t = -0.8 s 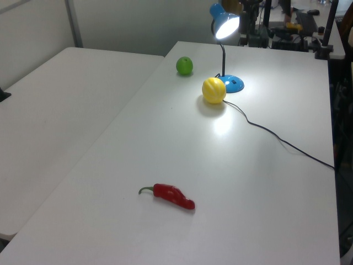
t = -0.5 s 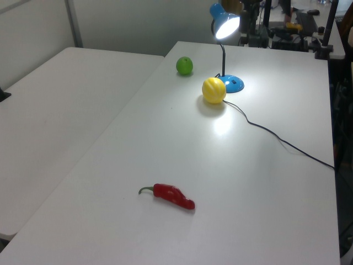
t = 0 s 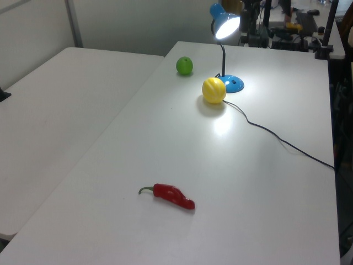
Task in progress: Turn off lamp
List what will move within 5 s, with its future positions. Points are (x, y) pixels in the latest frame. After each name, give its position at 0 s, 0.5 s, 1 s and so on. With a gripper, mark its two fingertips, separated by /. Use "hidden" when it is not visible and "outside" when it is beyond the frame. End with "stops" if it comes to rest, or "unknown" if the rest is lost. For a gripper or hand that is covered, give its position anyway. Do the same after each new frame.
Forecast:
gripper: (252, 32)/(245, 42) (253, 35)/(247, 44) (250, 42)/(250, 42) (250, 43)/(250, 43) (248, 52)/(248, 52) (250, 70)/(250, 70) (245, 84)/(245, 84) (238, 84)/(238, 84) (235, 82)/(235, 82) stops

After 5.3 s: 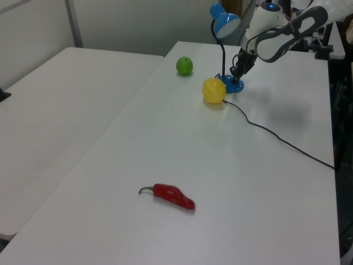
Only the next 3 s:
gripper: (235, 82)/(235, 82) (235, 83)/(235, 83) (237, 85)/(237, 85) (238, 85)/(238, 85) (237, 77)/(237, 77) (244, 62)/(244, 62) (252, 42)/(248, 48)

